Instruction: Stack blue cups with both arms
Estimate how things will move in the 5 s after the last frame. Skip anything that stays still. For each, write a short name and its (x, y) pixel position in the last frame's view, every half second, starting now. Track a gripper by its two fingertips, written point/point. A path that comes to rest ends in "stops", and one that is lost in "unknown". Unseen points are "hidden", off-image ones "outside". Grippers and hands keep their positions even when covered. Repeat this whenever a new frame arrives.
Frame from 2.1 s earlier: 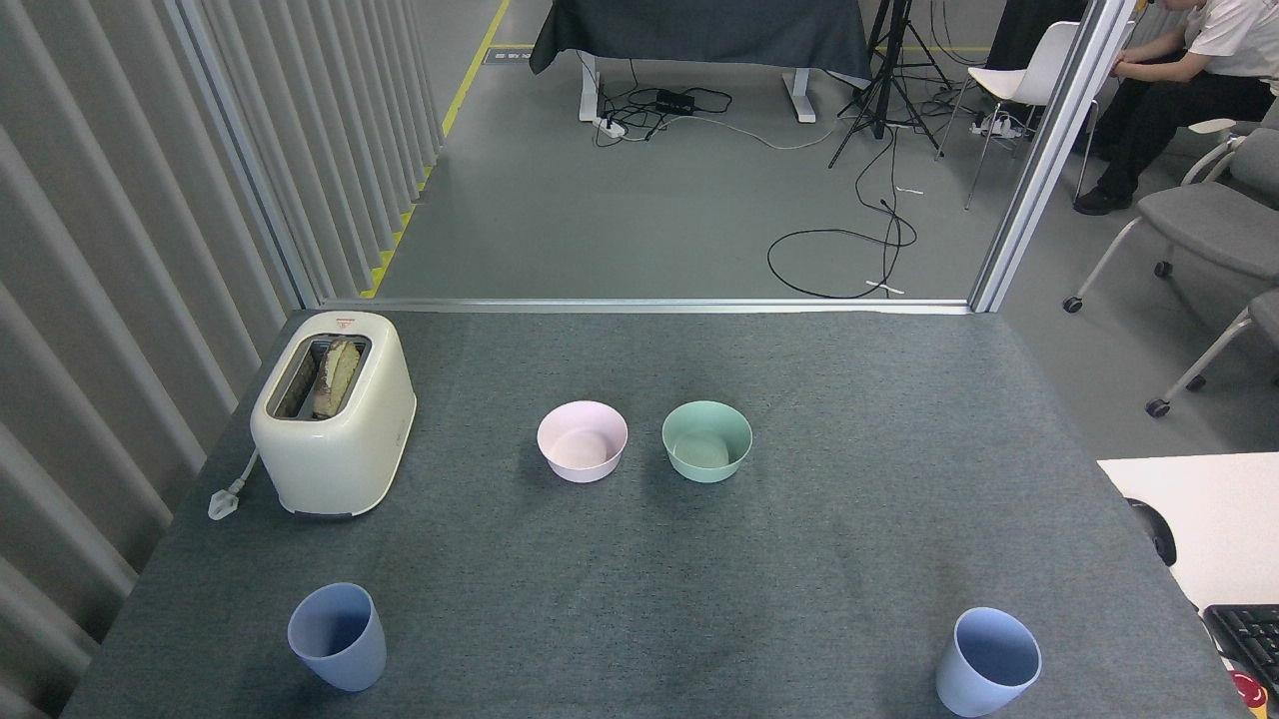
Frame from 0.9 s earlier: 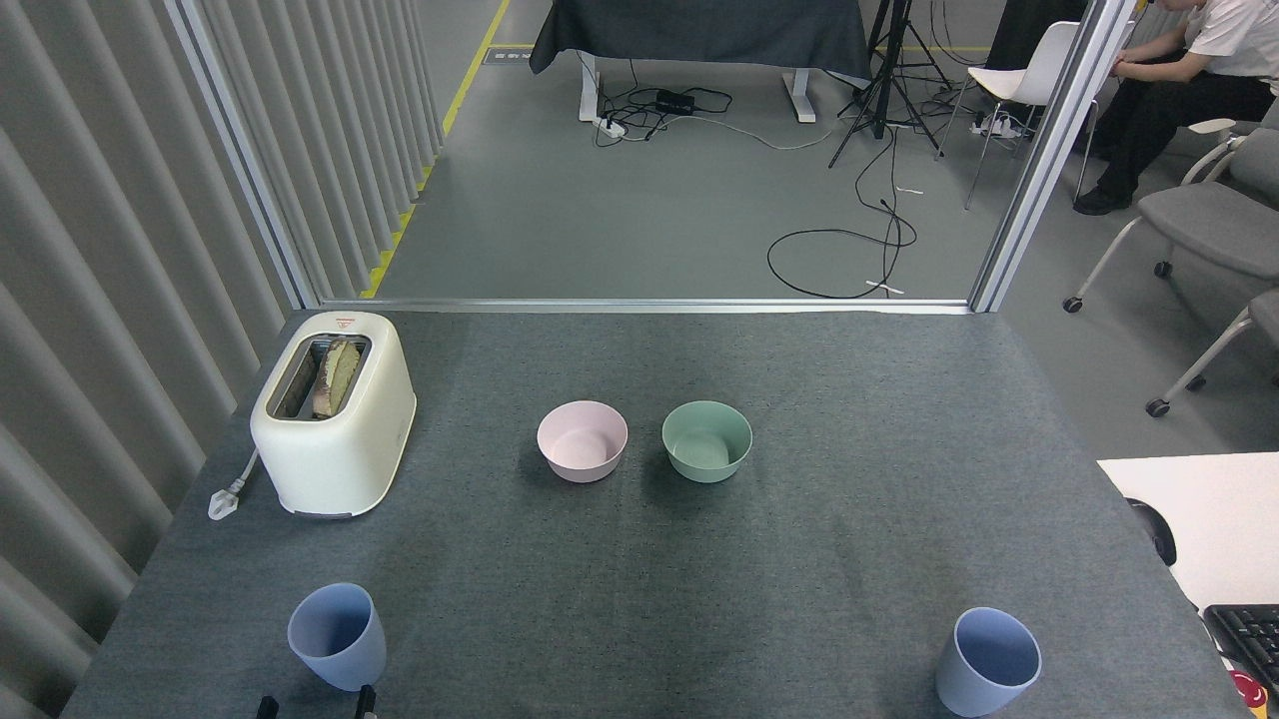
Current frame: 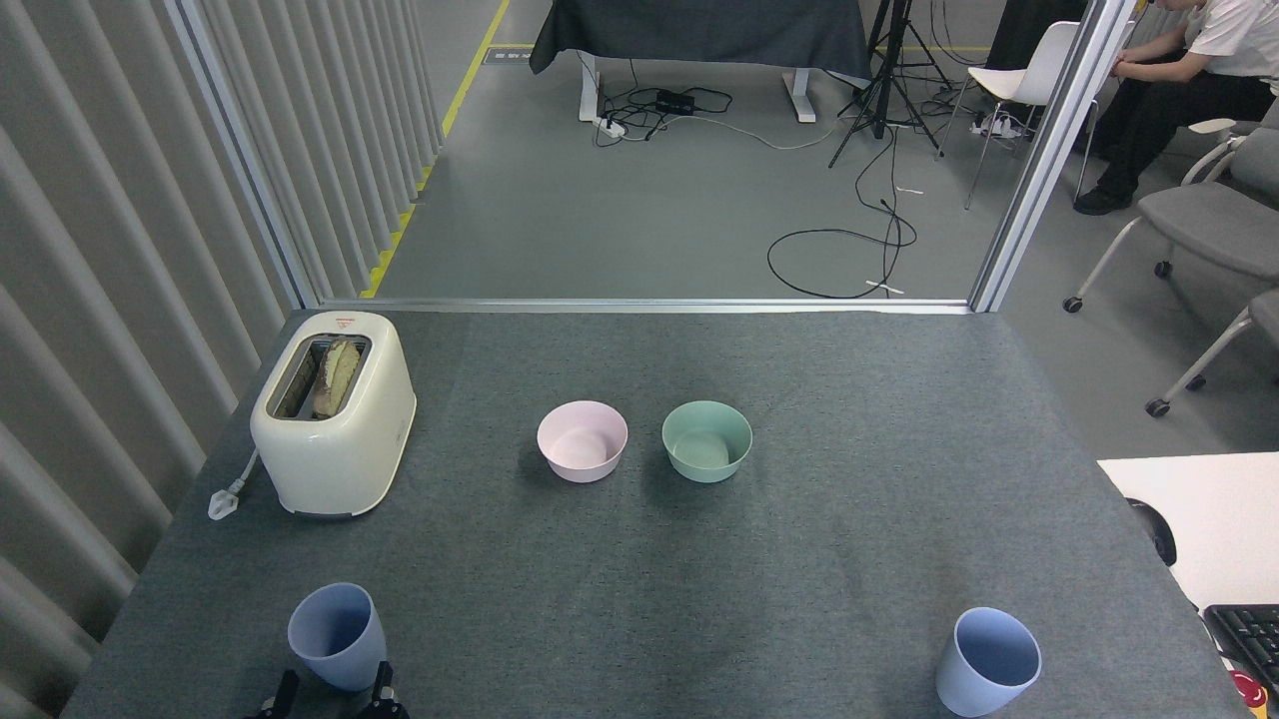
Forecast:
blue cup: (338, 637) (338, 637) (338, 621) (537, 615) (621, 637) (609, 639) stops
left gripper: (290, 673)/(384, 663) (298, 651)/(392, 641) (308, 639)/(390, 623) (499, 628)/(578, 633) (583, 641)/(659, 657) (571, 643)/(650, 658) (566, 645)/(651, 677) (516, 677)/(605, 709) outside outside outside

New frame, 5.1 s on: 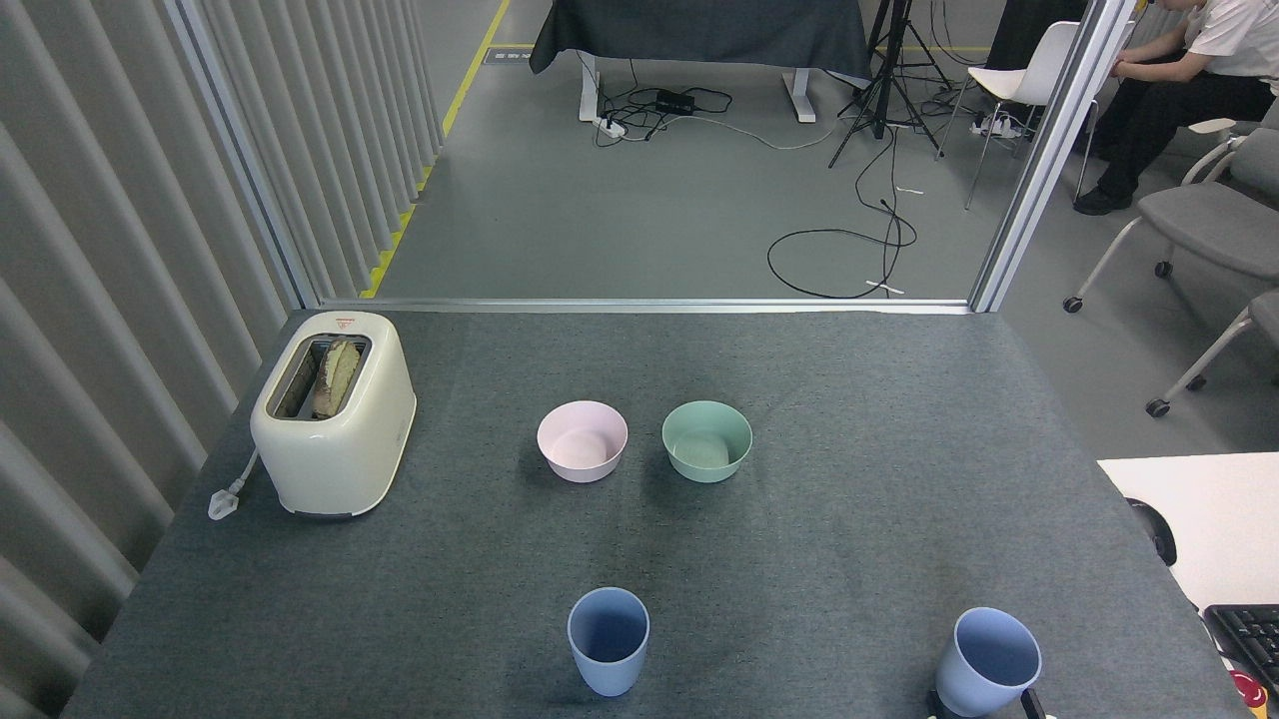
blue cup: (987, 661) (989, 661) (953, 613) (772, 550) (636, 549) (616, 580) (617, 595) (616, 607) (610, 615) stops
right gripper: (931, 693)/(1025, 689) (935, 663)/(1027, 667) (901, 614)/(995, 618) (722, 561)/(817, 552) (588, 567)/(682, 548) (567, 600)/(661, 578) (568, 615)/(664, 592) (570, 599)/(668, 569) (633, 589)/(729, 555) (787, 671)/(881, 651) outside

